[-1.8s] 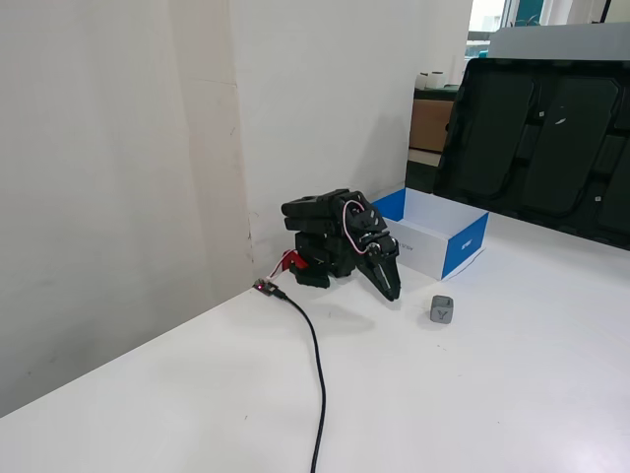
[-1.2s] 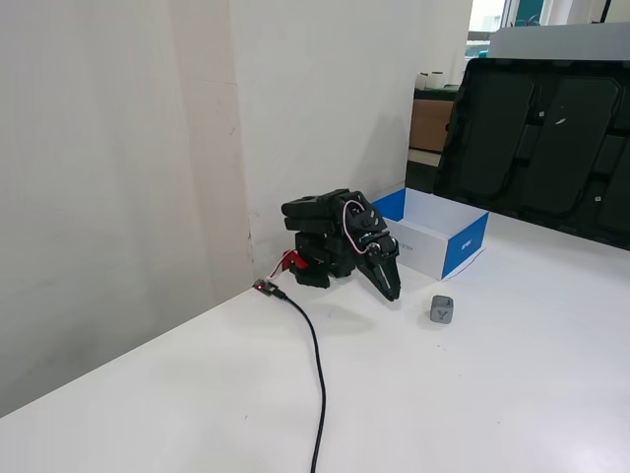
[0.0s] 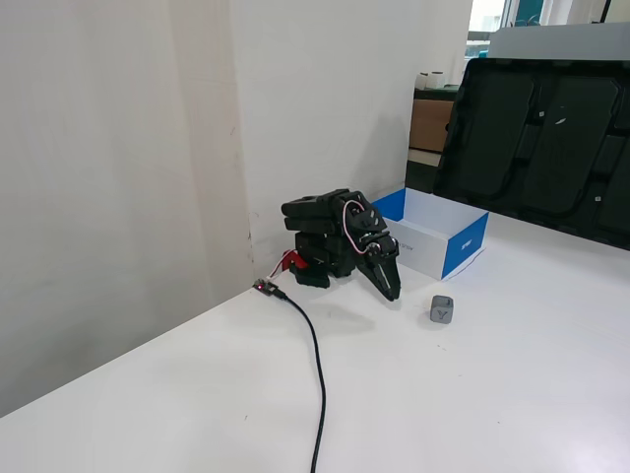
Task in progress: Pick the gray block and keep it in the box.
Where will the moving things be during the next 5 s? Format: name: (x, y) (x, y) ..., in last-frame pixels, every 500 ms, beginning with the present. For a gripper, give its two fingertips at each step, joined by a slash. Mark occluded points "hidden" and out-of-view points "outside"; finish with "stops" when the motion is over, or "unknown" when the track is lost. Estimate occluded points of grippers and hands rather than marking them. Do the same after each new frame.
gray block: (442, 309) (442, 309) (442, 309) (442, 309) (442, 309) (442, 309) (442, 309) (442, 309) (441, 311) (455, 287) (457, 246)
black gripper: (392, 301)/(398, 298) (396, 299)/(402, 296) (400, 296)/(406, 293) (407, 290)/(423, 287) (415, 285)/(440, 282) (420, 291)/(450, 289) (423, 299)/(454, 300) (423, 309)/(456, 309) (426, 314)/(455, 315) (443, 291)/(469, 291) (446, 253)/(468, 251)

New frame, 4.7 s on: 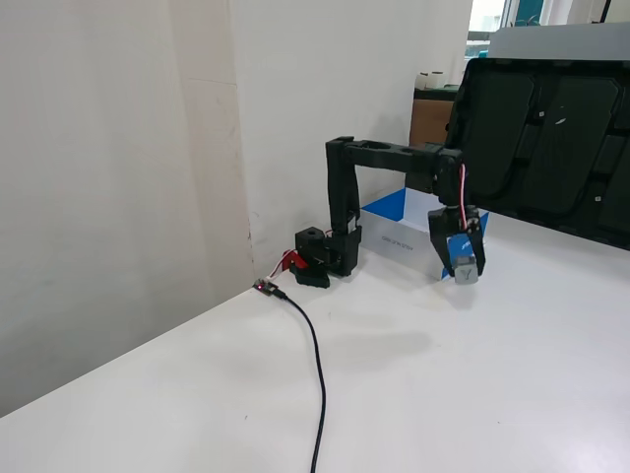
gray block: (466, 270) (451, 231) (437, 191) hidden hidden hidden hidden hidden hidden hidden hidden
black gripper: (453, 276)/(479, 275) (442, 238)/(460, 236) (430, 201)/(440, 196) (430, 207)/(442, 201) (443, 215)/(455, 211) (440, 238)/(450, 236) (420, 269)/(429, 268) (401, 301)/(408, 301) (399, 300)/(406, 299) (398, 299)/(404, 297) (396, 299)/(402, 296)

